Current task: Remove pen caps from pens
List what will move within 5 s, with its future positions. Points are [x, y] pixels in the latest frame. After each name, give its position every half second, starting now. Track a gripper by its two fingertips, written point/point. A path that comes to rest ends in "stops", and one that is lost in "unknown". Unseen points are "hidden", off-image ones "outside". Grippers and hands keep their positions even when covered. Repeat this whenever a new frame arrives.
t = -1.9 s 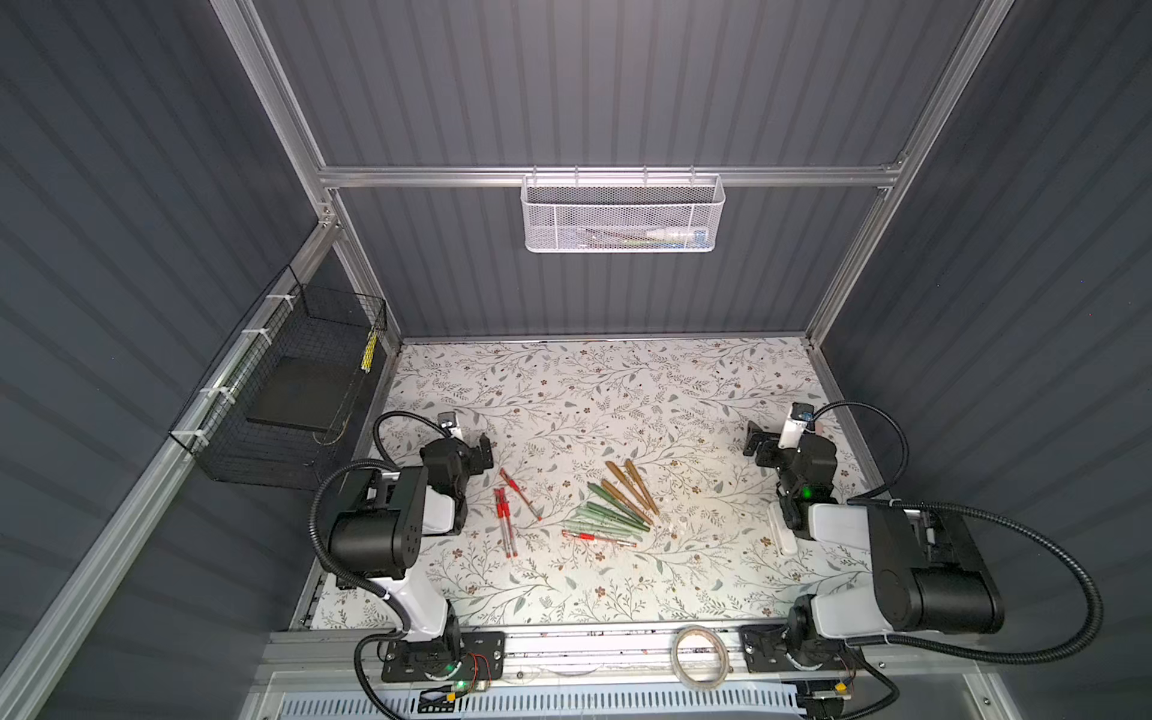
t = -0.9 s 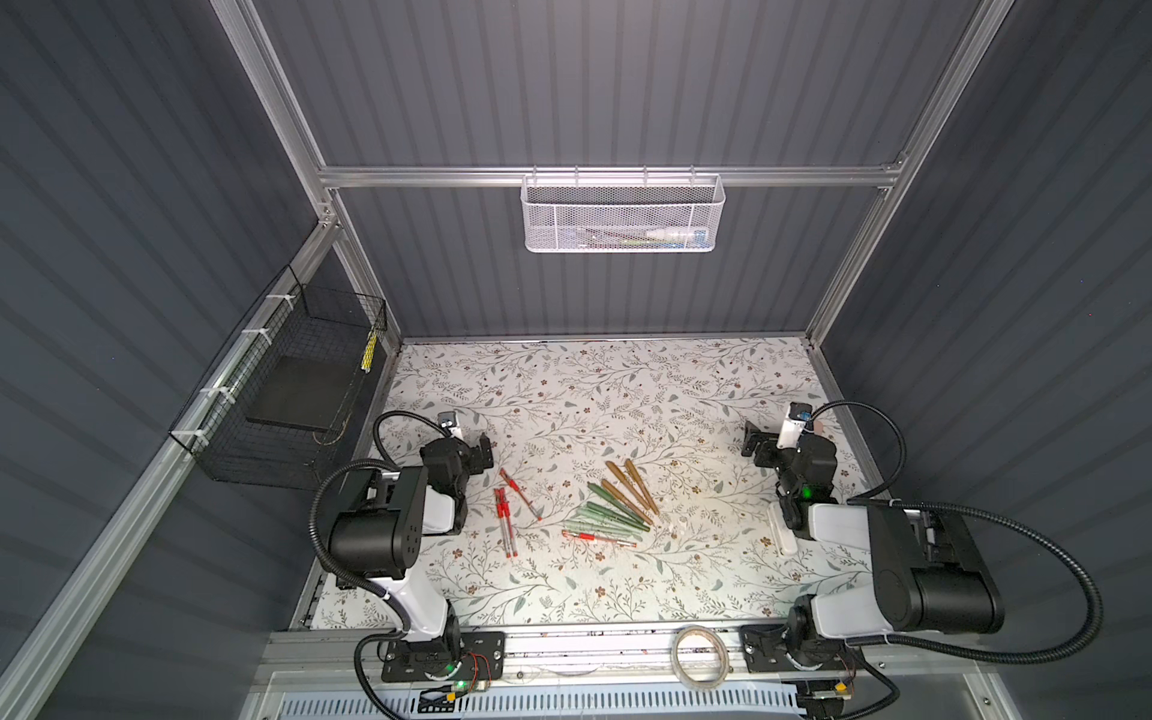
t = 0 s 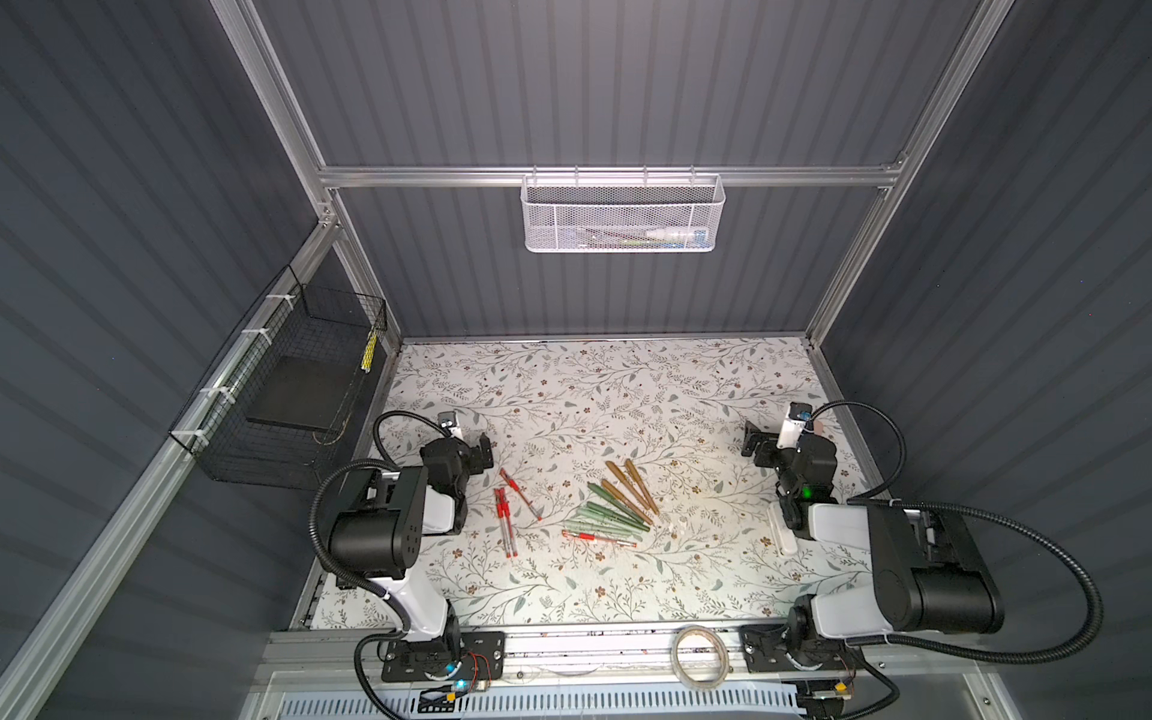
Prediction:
brown pen: [643, 486] [643, 486] [643, 486] [643, 486] [643, 486] [643, 486] [644, 484] [646, 477] [645, 437] [615, 402] [604, 404]
brown pen cap: [632, 468] [632, 468] [632, 468] [632, 468] [632, 468] hidden [632, 468] [635, 459] [636, 417] [610, 383] [600, 383]
robot's left gripper: [442, 441]/[484, 436] [450, 438]/[492, 436] [450, 367]/[493, 369] [461, 422]/[499, 417] [457, 423]/[492, 412] [458, 422]/[492, 411] [456, 422]/[490, 411] [457, 407]/[490, 396] [518, 349]/[545, 348] [562, 375]/[579, 372] [592, 388]/[603, 388]
robot's right gripper: [750, 422]/[793, 425] [753, 421]/[796, 425] [732, 396]/[775, 401] [658, 437]/[696, 433] [626, 462]/[645, 458] [635, 481]/[647, 477] [640, 490]/[648, 487] [645, 484]/[649, 483] [646, 438]/[650, 437] [609, 410]/[612, 409] [596, 414]/[600, 413]

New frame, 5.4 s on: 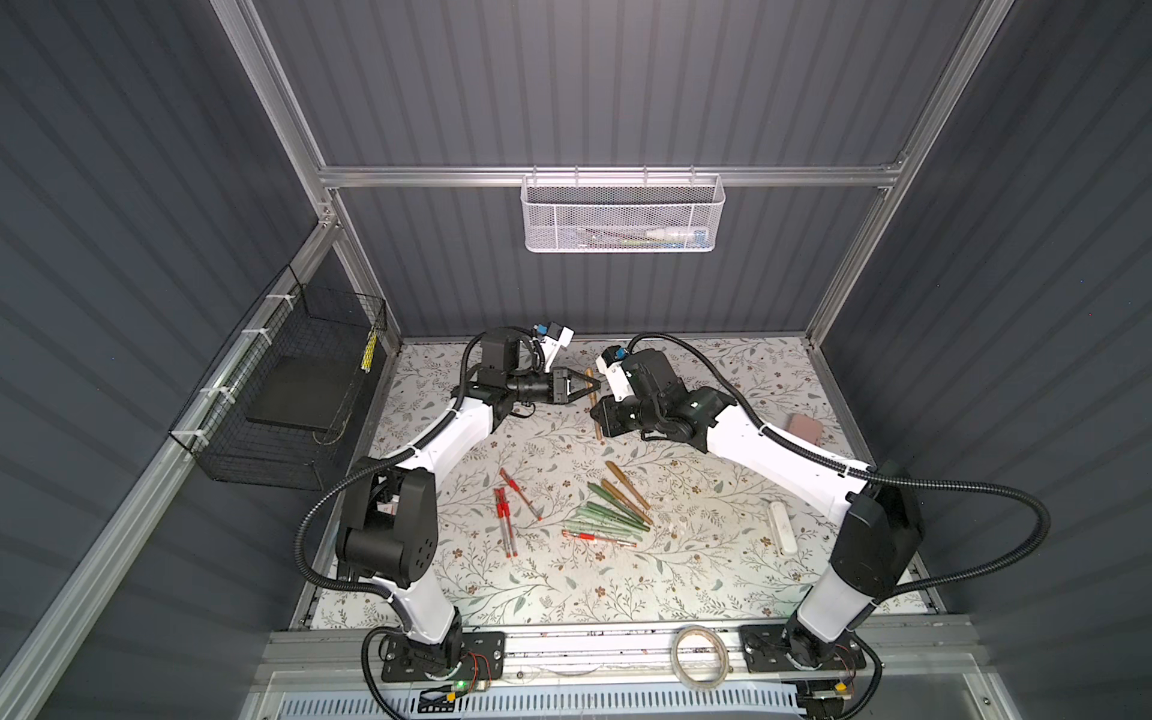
brown pen: [596, 405] [596, 401] [596, 397] [589, 403] [584, 406] [598, 444] [631, 467] [669, 456] [698, 465] stops
brown pen cap: [592, 383] [591, 378] [589, 374] [582, 381] [576, 382] [533, 338] [516, 340] [550, 402] [568, 431] stops
robot's left gripper: [596, 384]/[598, 384] [598, 374]/[600, 374] [597, 377]/[599, 376] [585, 385]/[587, 384] [576, 380]/[578, 379] [557, 354]/[560, 353] [515, 321]/[519, 321] [567, 412]/[571, 412] [568, 433]/[573, 433] stops
robot's right gripper: [592, 411]/[595, 410] [586, 409]/[595, 406] [590, 404]/[592, 403] [584, 417]/[587, 416] [578, 414]/[581, 413] [584, 430]/[586, 429] [616, 472]/[619, 471] [670, 455]/[673, 455] [696, 468]/[699, 468] stops

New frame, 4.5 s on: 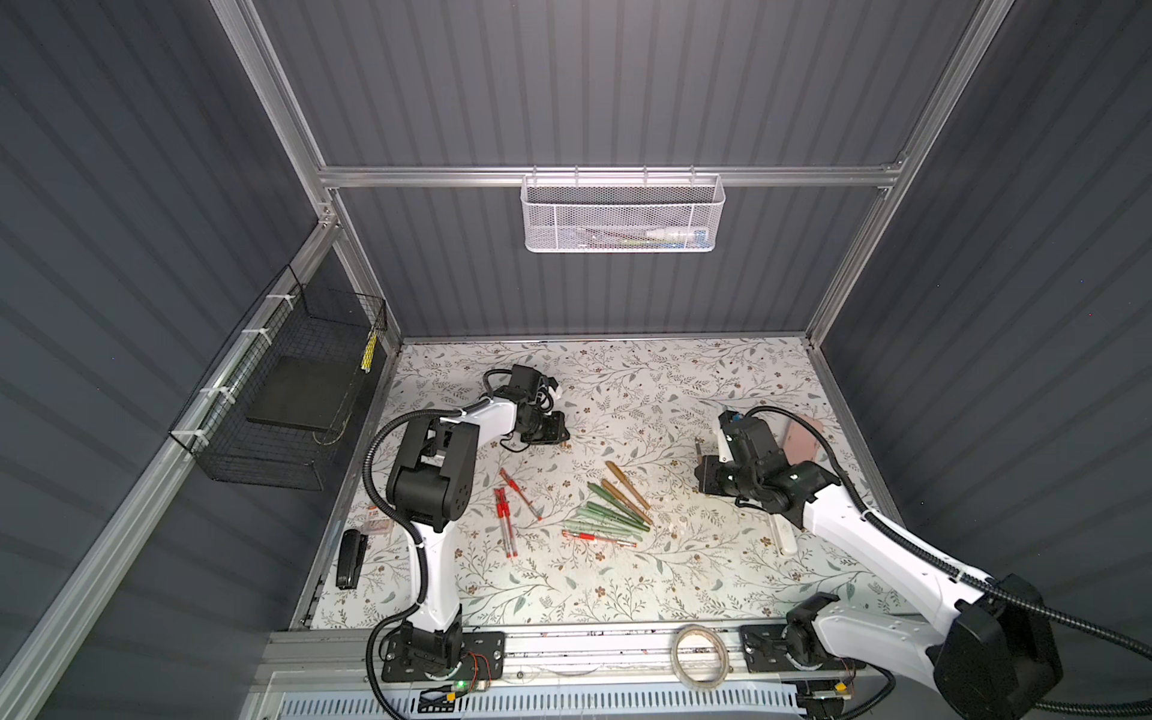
brown pen: [700, 466] [705, 464] [709, 454] [712, 436] [709, 434] [707, 437] [707, 441] [707, 441] [707, 441] hidden hidden
robot's left gripper: [565, 438]/[569, 438] [562, 437]/[571, 437] [550, 427]/[571, 428] [481, 407]/[517, 403] [473, 402]/[508, 397] [467, 402]/[501, 395] [462, 402]/[496, 393] stops
robot's right gripper: [697, 469]/[700, 469] [702, 468]/[705, 468] [704, 460]/[708, 460] [706, 436]/[709, 436] [706, 440]/[710, 441] [706, 436]/[710, 436] [705, 437]/[714, 439] [695, 429]/[707, 430] [640, 453]/[663, 448] [621, 473]/[637, 467] [624, 485]/[634, 481]

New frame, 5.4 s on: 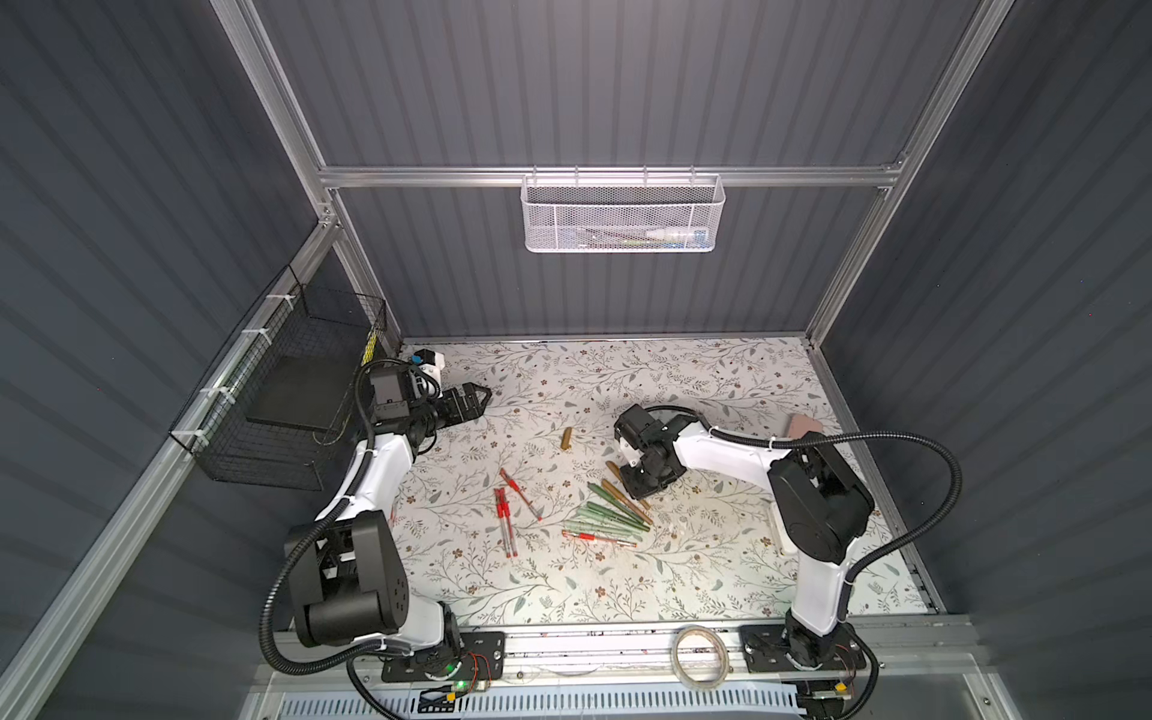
brown pen: [628, 484] [634, 470] [641, 455] [638, 440] [606, 431] [582, 424] [576, 421] [574, 421] [570, 417] [569, 416] [545, 388]
brown pen cap: [614, 470] [623, 454] [632, 438] [632, 421] [600, 411] [578, 403] [573, 400] [571, 400] [568, 396] [565, 394] [537, 367]
robot's left gripper: [455, 402]/[488, 392] [455, 402]/[488, 391] [462, 396]/[493, 387] [498, 394]/[523, 390] [553, 408]/[574, 404] [566, 405]/[583, 401] [571, 401]/[579, 399] [574, 401]/[577, 400] [575, 396]/[578, 396] [569, 394]/[571, 393] [559, 400]/[560, 398]
robot's right gripper: [628, 490]/[636, 486] [627, 485]/[632, 483] [645, 465]/[648, 464] [640, 451]/[643, 450] [602, 443]/[606, 442] [574, 427]/[577, 426] [571, 436]/[574, 435] [566, 432]/[571, 430] [563, 425]/[575, 421] [564, 421]/[568, 420] [561, 431]/[563, 430]

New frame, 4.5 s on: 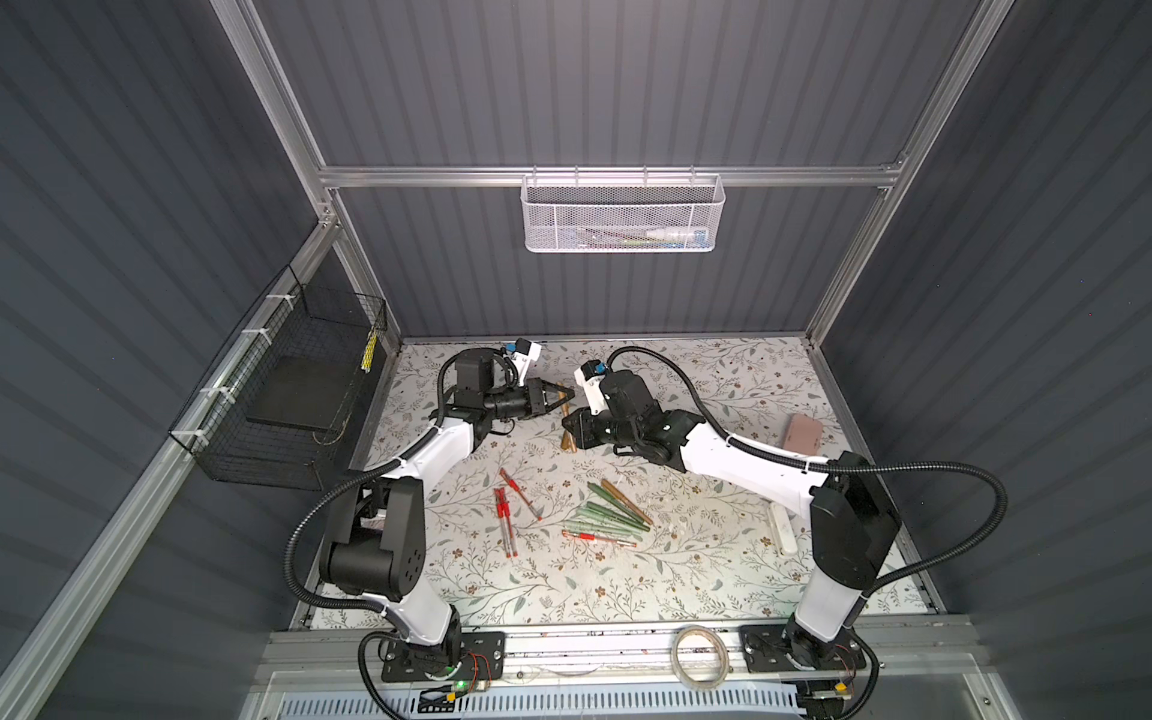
brown pen: [569, 416] [545, 388] [531, 374] [556, 400] [571, 401] [573, 399] [574, 398] [610, 450] [658, 443] [685, 452] [687, 460]
brown pen cap: [565, 394] [537, 367] [521, 354] [549, 380] [564, 381] [567, 379] [569, 378] [509, 330] [552, 403] [551, 433] [551, 435]
robot's left gripper: [569, 394]/[571, 393] [559, 400]/[560, 398] [514, 330]/[517, 329] [555, 376]/[557, 374] [575, 375]/[576, 374] [575, 376]/[576, 375] [571, 368]/[572, 367] [518, 321]/[521, 320] [554, 411]/[558, 410] [555, 433]/[559, 433] [549, 434]/[558, 434]
robot's right gripper: [564, 421]/[568, 420] [561, 431]/[563, 430] [584, 479]/[584, 479] [577, 432]/[590, 428] [566, 421]/[572, 419] [565, 412]/[569, 411] [571, 414]/[573, 413] [600, 457]/[602, 457] [655, 453]/[658, 453] [678, 463]/[681, 463] [682, 469]/[685, 469]

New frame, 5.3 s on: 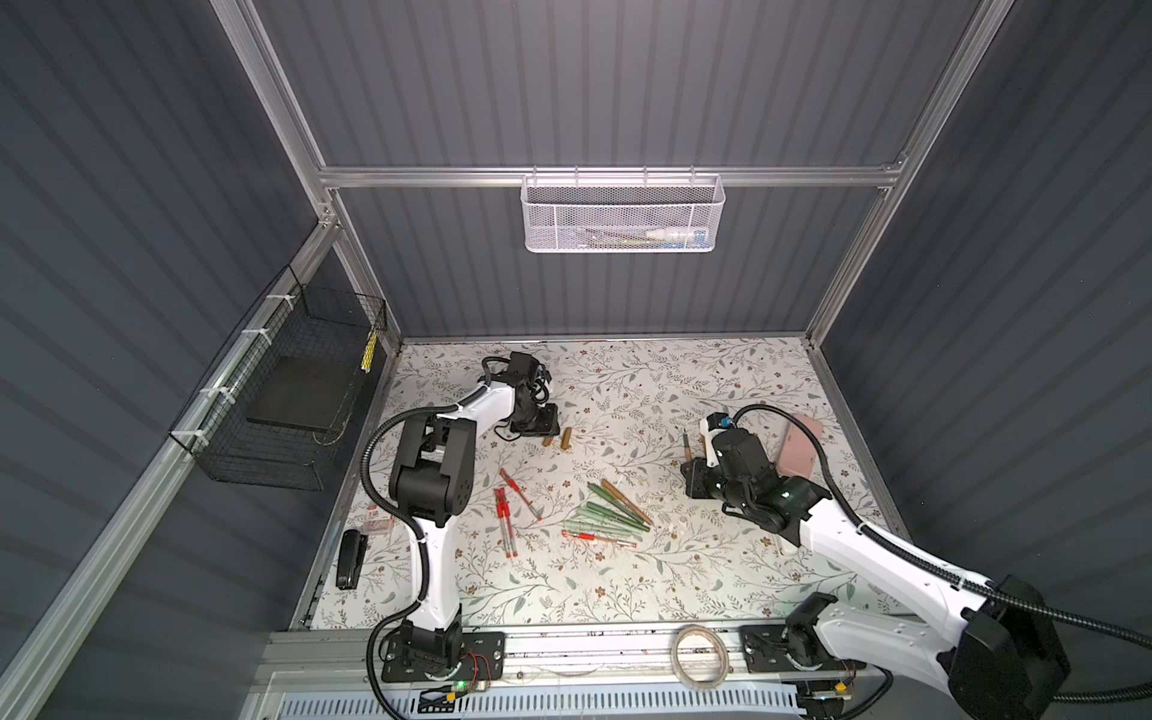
robot's left gripper: [547, 432]/[560, 432] [531, 417]/[565, 421] [521, 412]/[556, 415] [519, 409]/[554, 410] [514, 408]/[550, 408] stops
robot's right gripper: [684, 465]/[687, 465] [688, 449]/[692, 449] [689, 448]/[693, 448] [687, 443]/[691, 443] [687, 444]/[693, 444] [688, 440]/[697, 441] [649, 447]/[667, 444] [619, 486]/[634, 480] [618, 499]/[630, 494] [622, 503]/[632, 499] [626, 499]/[639, 494]

